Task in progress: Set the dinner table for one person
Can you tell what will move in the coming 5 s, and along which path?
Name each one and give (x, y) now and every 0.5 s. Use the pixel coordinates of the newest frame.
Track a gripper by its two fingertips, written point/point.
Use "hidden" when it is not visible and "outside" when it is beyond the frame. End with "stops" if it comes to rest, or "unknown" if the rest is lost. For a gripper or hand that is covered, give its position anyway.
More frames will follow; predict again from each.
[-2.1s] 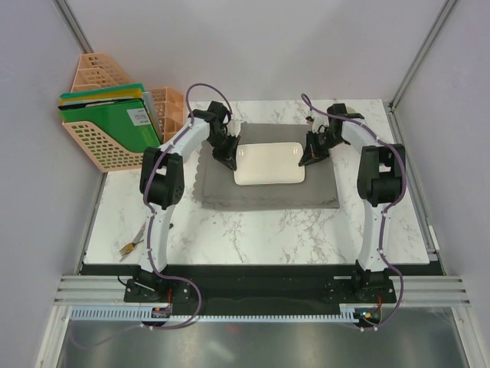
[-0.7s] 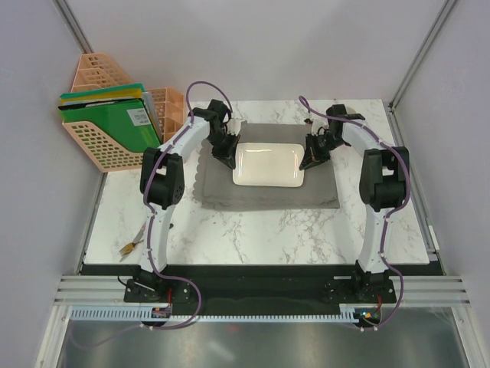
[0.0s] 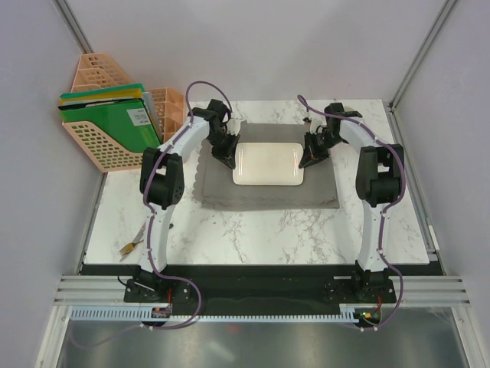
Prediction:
robot's left gripper: (235, 168)/(235, 168) (235, 165)/(245, 169) (235, 165)/(244, 170) (238, 152)/(248, 158) (237, 151)/(247, 158) (222, 135)/(241, 149) (215, 154)/(233, 165) (215, 156)/(233, 167) (215, 157)/(233, 169) (215, 158)/(232, 169) (205, 146)/(224, 160)
robot's right gripper: (300, 167)/(300, 167) (285, 167)/(299, 167) (285, 166)/(299, 166) (285, 148)/(300, 145) (287, 154)/(302, 151) (302, 167)/(320, 160) (322, 165)/(340, 164) (326, 166)/(331, 166) (327, 163)/(327, 163) (326, 164)/(328, 164) (327, 162)/(348, 157)

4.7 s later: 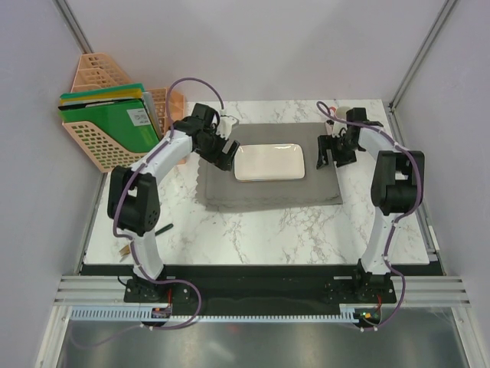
robot's left gripper: (213, 157)/(231, 169) (189, 140)/(210, 157) (174, 159)/(196, 177) (176, 173)/(197, 191) (178, 177)/(198, 195) (178, 177)/(198, 196) (178, 180)/(198, 198) (179, 181)/(198, 199) (180, 182)/(200, 200) (181, 183)/(200, 201) (177, 194)/(196, 211)
robot's right gripper: (318, 167)/(336, 165) (334, 167)/(357, 160) (345, 179)/(369, 173) (357, 186)/(357, 186) (342, 133)/(360, 133) (342, 131)/(357, 132) (342, 130)/(359, 131) (339, 153)/(339, 153) (341, 159)/(341, 159) (338, 169)/(338, 169) (334, 185)/(350, 176)

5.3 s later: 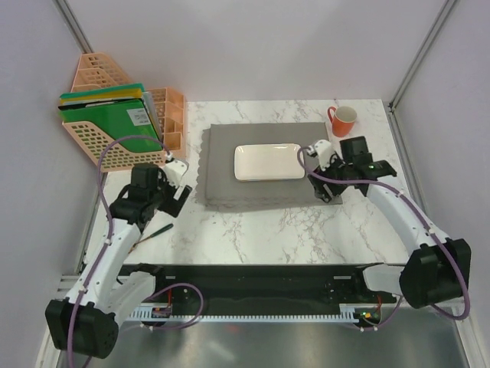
gold fork with green handle: (147, 238) (147, 238) (147, 238) (147, 238) (147, 238) (146, 234) (144, 224) (162, 204) (172, 196) (174, 198) (175, 199)
slim knife: (141, 232) (141, 232) (141, 232) (141, 232) (142, 232) (143, 230) (143, 223) (157, 209) (163, 202) stops
robot's left gripper: (157, 188)/(180, 202) (123, 207)/(148, 214) (131, 220)/(154, 230) (136, 217)/(158, 229) (135, 231)/(155, 243) (142, 234)/(142, 234) (146, 223)/(146, 223) (168, 204)/(168, 204) (182, 197)/(182, 197) (178, 194)/(191, 207) (167, 188)/(183, 203)
robot's right gripper: (316, 195)/(329, 181) (276, 193)/(283, 178) (271, 193)/(278, 178) (276, 193)/(283, 179) (276, 195)/(282, 181) (276, 195)/(283, 182) (276, 195)/(283, 182) (278, 197)/(284, 185) (278, 197)/(284, 185) (278, 202)/(286, 184) (279, 202)/(286, 186)

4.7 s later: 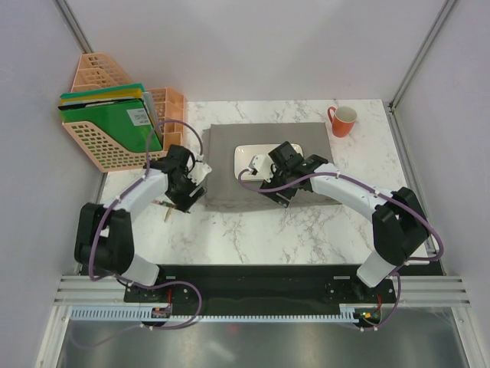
gold fork with green handle: (175, 199) (175, 199) (178, 201) (177, 198) (175, 197) (171, 202) (168, 208) (173, 214) (178, 219) stops
robot's left gripper: (173, 195)/(188, 209) (172, 194)/(188, 209) (183, 190)/(193, 198) (183, 191)/(188, 195) (184, 190)/(184, 190) (176, 183)/(176, 183) (182, 211)/(182, 211) (185, 215)/(185, 218) (186, 202)/(188, 217) (205, 217)/(211, 223) (153, 175)/(169, 178)
robot's right gripper: (278, 202)/(285, 184) (279, 202)/(286, 187) (281, 205)/(288, 190) (281, 205)/(287, 190) (281, 205)/(287, 190) (281, 205)/(287, 191) (281, 206)/(287, 193) (281, 207)/(287, 194) (281, 207)/(287, 194) (281, 206)/(286, 194) (255, 213)/(258, 199)

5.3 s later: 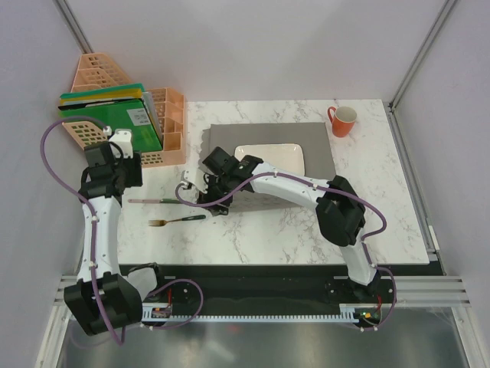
gold fork with green handle: (177, 220) (177, 220) (176, 221) (178, 226) (194, 238) (204, 240) (204, 235) (213, 240) (214, 230) (216, 221) (216, 227)
robot's left gripper: (121, 174)/(139, 174) (110, 191)/(129, 189) (107, 193)/(127, 191) (106, 193)/(126, 191) (108, 192)/(128, 190) (109, 190)/(129, 188) (113, 193)/(132, 192) stops
robot's right gripper: (214, 214)/(215, 198) (203, 226)/(204, 209) (193, 228)/(193, 215) (194, 225)/(194, 224) (215, 239)/(215, 238) (223, 239)/(223, 238) (221, 234)/(221, 233) (232, 242)/(232, 241) (232, 233)/(232, 233) (231, 228)/(231, 227) (233, 250)/(239, 227)

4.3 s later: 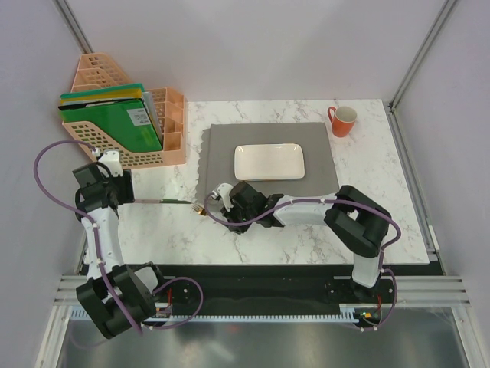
gold fork with green handle: (217, 219) (216, 225) (216, 231) (215, 235) (215, 235) (215, 235) (215, 235) (215, 235) (217, 235) (215, 218) hidden
robot's left gripper: (113, 193)/(131, 191) (112, 192)/(131, 191) (113, 194)/(132, 193) (115, 198)/(133, 197) (115, 197)/(133, 196) (114, 197)/(133, 196) (110, 192)/(130, 192) (85, 197)/(106, 193) (86, 198)/(106, 193) (90, 202)/(110, 197) (91, 201)/(111, 197)
robot's right gripper: (231, 227)/(232, 226) (228, 246)/(234, 231) (220, 226)/(225, 210) (209, 220)/(212, 210) (214, 238)/(215, 229) (213, 244)/(214, 235) (209, 238)/(211, 230) (209, 235)/(210, 231) (210, 233)/(210, 233) (207, 215)/(207, 215) (213, 185)/(213, 185)

